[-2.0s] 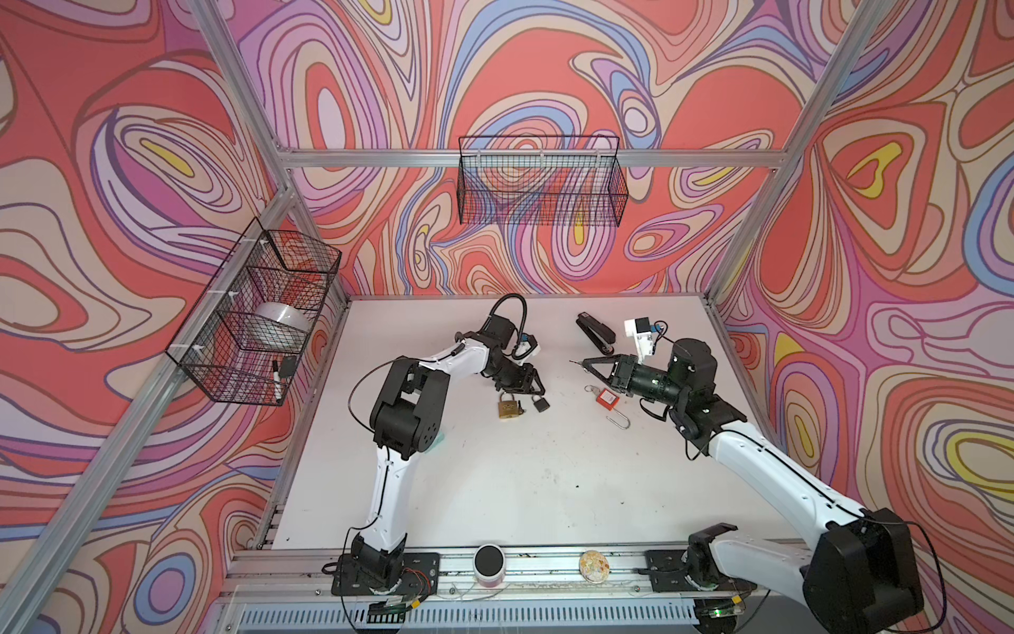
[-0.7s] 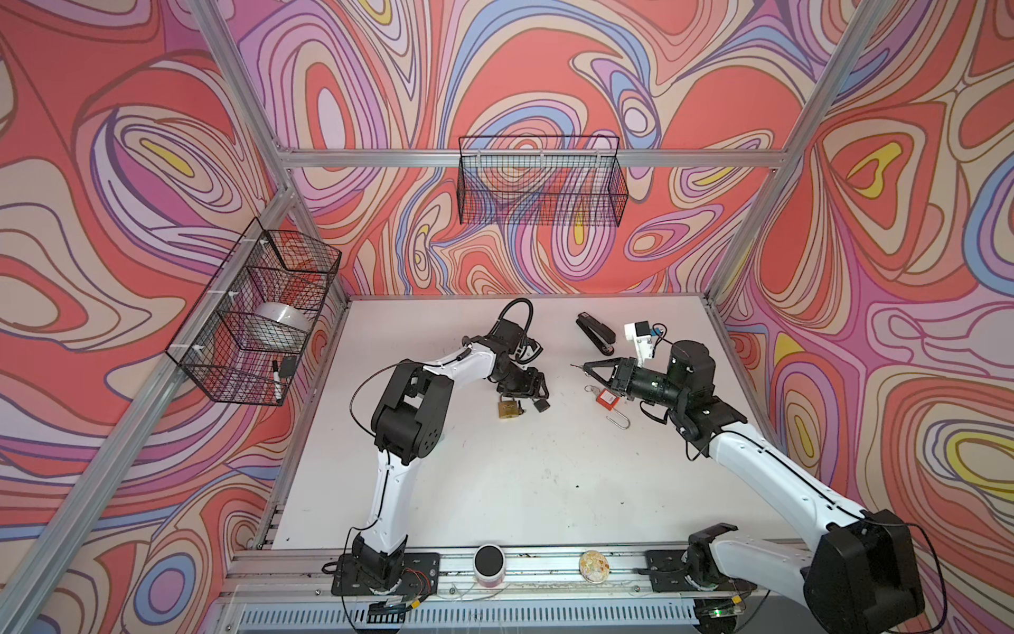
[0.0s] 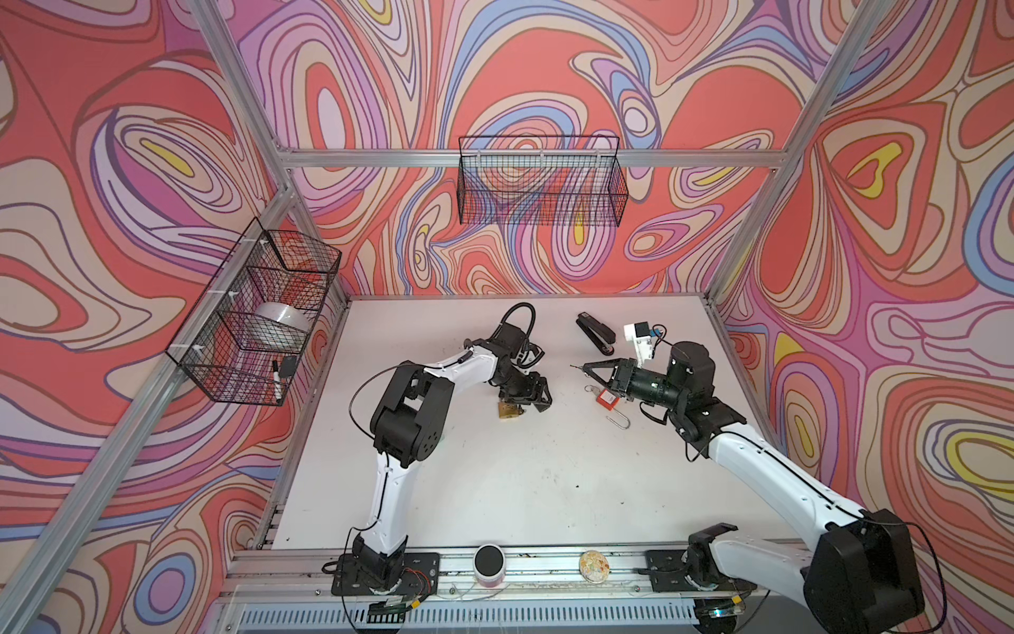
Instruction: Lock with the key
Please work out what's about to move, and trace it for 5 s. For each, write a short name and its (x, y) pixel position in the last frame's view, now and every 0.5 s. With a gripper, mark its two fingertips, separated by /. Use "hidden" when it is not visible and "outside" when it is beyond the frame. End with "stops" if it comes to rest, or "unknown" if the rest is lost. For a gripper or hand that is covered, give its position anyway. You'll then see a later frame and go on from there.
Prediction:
small silver key: (578, 366) (578, 366) (578, 366) (578, 367) (582, 374) (578, 398) (563, 405) (558, 402) stops
robot's left gripper: (532, 402)/(551, 402) (533, 401)/(552, 401) (536, 399)/(553, 399) (536, 400)/(554, 399) (535, 393)/(554, 392) (528, 388)/(547, 389) (521, 393)/(540, 393) stops
robot's right gripper: (585, 366)/(585, 366) (585, 366)/(585, 366) (585, 366)/(585, 366) (585, 366)/(585, 366) (588, 372)/(588, 372) (589, 400)/(589, 400) (565, 413)/(565, 413) (562, 401)/(562, 401) (559, 402)/(561, 405) stops

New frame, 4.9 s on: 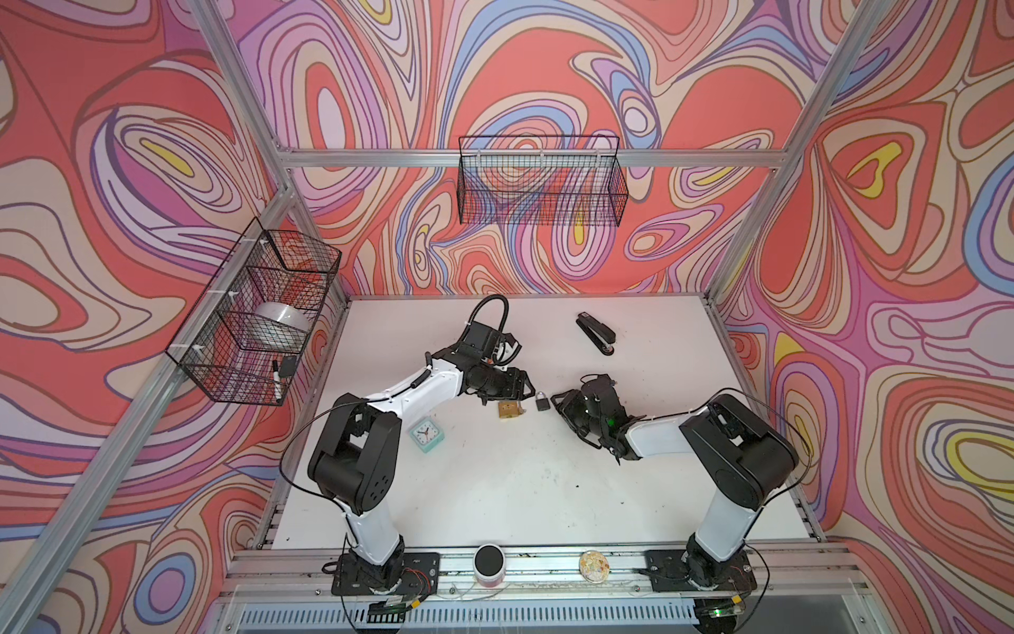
robot's right gripper: (553, 398)/(561, 408) (555, 393)/(563, 404) (552, 388)/(559, 399) (551, 391)/(558, 401) (583, 377)/(597, 388) (619, 399)/(639, 413) (610, 409)/(630, 423) (593, 404)/(608, 417) (601, 380)/(620, 388) (593, 389)/(614, 393) (592, 391)/(605, 392)

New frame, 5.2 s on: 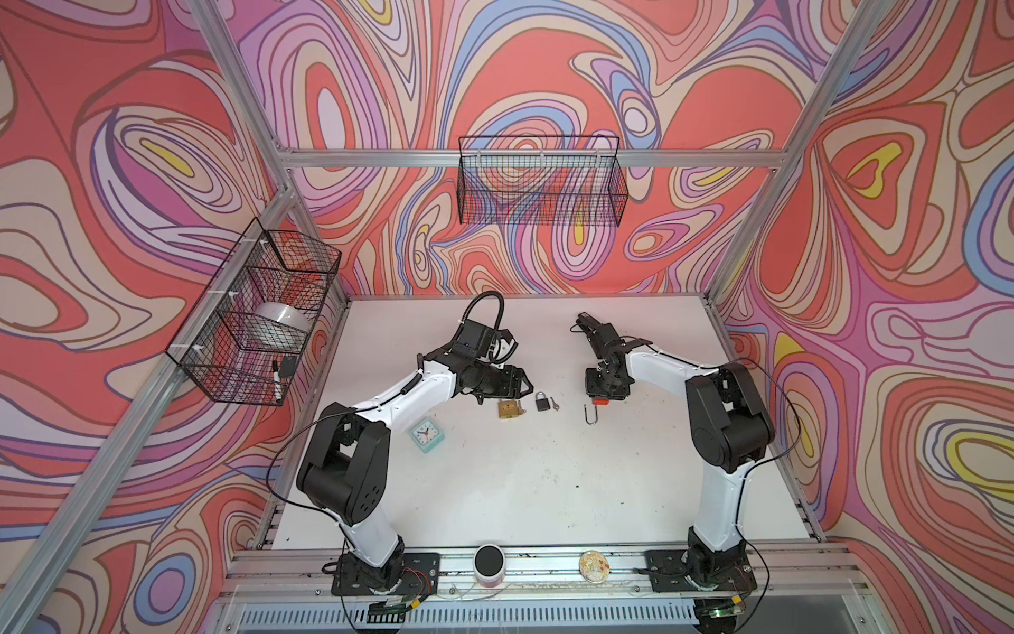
red padlock with long shackle: (597, 403) (593, 381) (584, 353) (582, 350) (579, 348) (574, 347) (562, 354) (550, 361) (547, 368) stops
robot's left gripper: (513, 389)/(532, 389) (544, 371)/(559, 379) (560, 364)/(573, 372) (561, 355)/(573, 361) (566, 362)/(567, 362) (564, 356)/(565, 356) (536, 352)/(536, 353) (522, 371)/(522, 372) (519, 375)/(519, 376) (520, 376)/(520, 377) (517, 368)/(520, 394)
robot's right gripper: (592, 393)/(605, 394) (591, 360)/(601, 367) (587, 335)/(592, 346) (581, 333)/(585, 344) (582, 331)/(586, 341) (589, 323)/(598, 339) (605, 307)/(618, 310) (581, 346)/(583, 325) (563, 379)/(558, 356) (555, 377)/(552, 364) (550, 377)/(549, 371)

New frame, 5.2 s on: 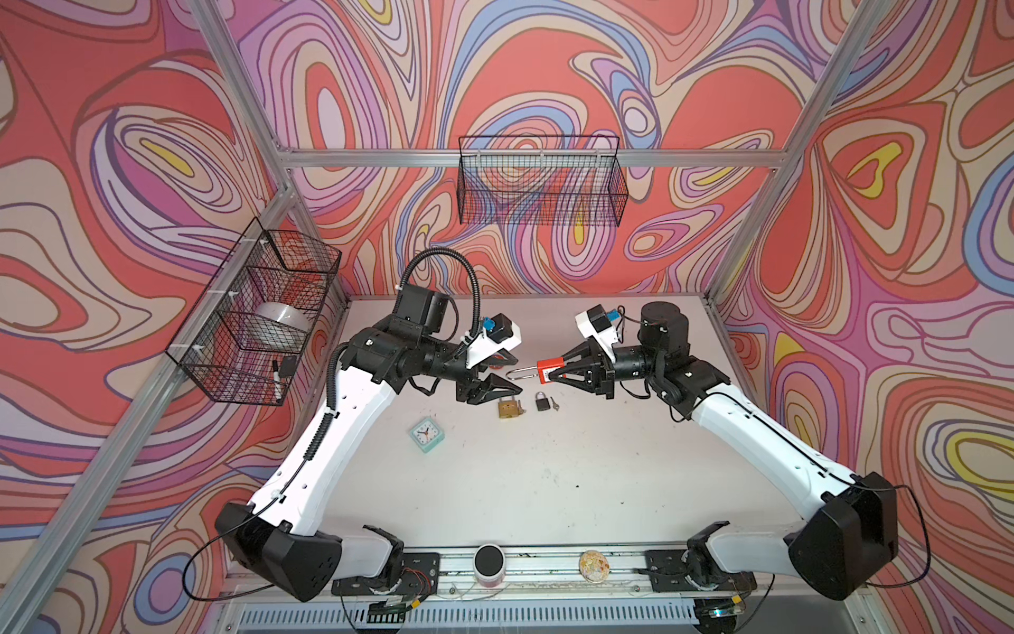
robot's left gripper: (516, 363)/(519, 390) (511, 357)/(514, 373) (515, 365)/(515, 366) (515, 366)/(516, 367) (515, 366)/(515, 367) (514, 362)/(515, 363) (519, 365)/(519, 366) (523, 358)/(526, 369) (528, 344)/(533, 367) (534, 345)/(537, 362) (536, 349)/(537, 353)

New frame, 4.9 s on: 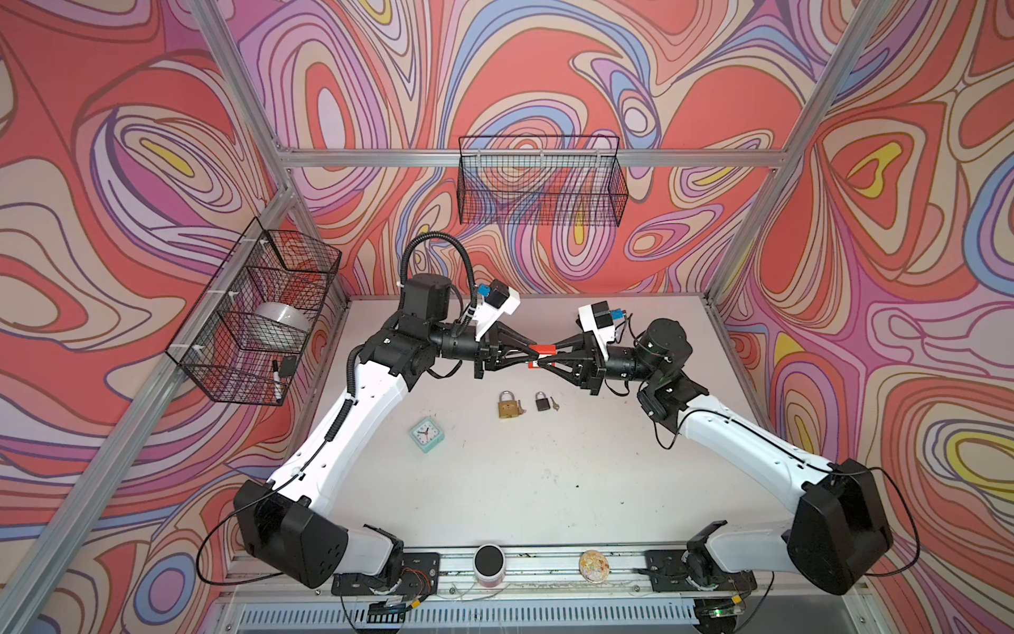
robot's right gripper: (538, 361)/(538, 355) (537, 365)/(538, 345) (554, 363)/(557, 340) (557, 358)/(563, 338) (558, 371)/(567, 351) (576, 366)/(585, 344) (563, 355)/(564, 344) (560, 357)/(559, 351) (554, 357)/(554, 357) stops

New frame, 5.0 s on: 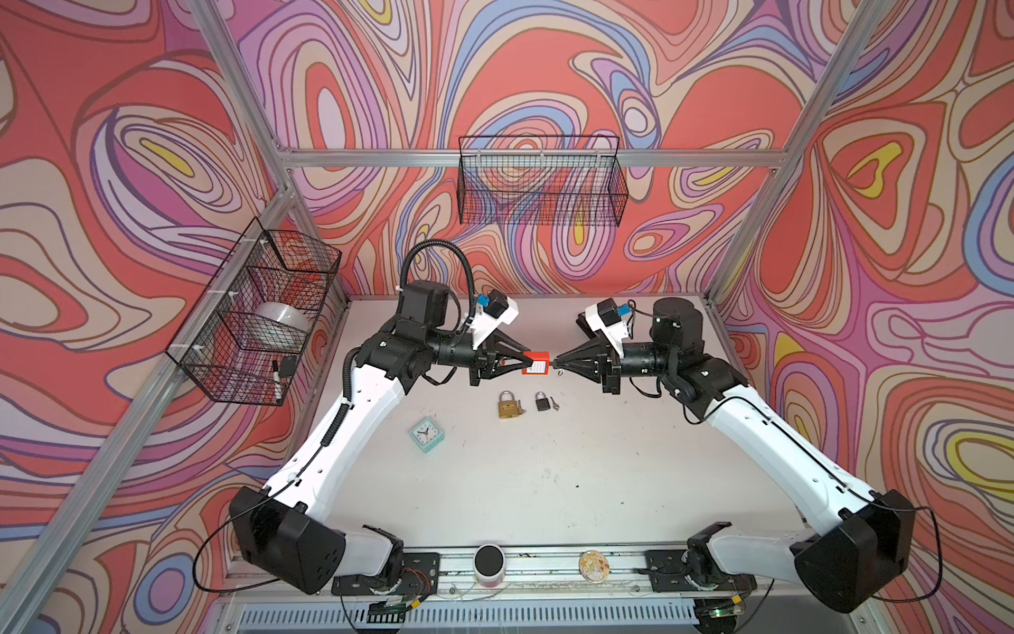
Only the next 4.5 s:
red padlock with long shackle: (531, 361) (526, 359) (516, 356) (533, 369) (557, 386) (575, 398) (575, 398) (584, 403) stops
silver key with ring: (555, 365) (560, 362) (576, 360) (601, 356) (627, 352) (646, 349) stops
robot's left gripper: (527, 353)/(529, 360) (527, 353)/(529, 360) (513, 346)/(515, 353) (519, 365)/(521, 371) (555, 389)/(556, 395) (578, 391)/(578, 397) (578, 391)/(580, 394) (588, 400)/(591, 402) (589, 399)/(593, 401) (585, 387)/(596, 391)
robot's right gripper: (559, 362)/(559, 362) (566, 362)/(566, 362) (588, 359)/(588, 359) (603, 361)/(603, 361) (637, 353)/(637, 353) (653, 353)/(653, 353) stops

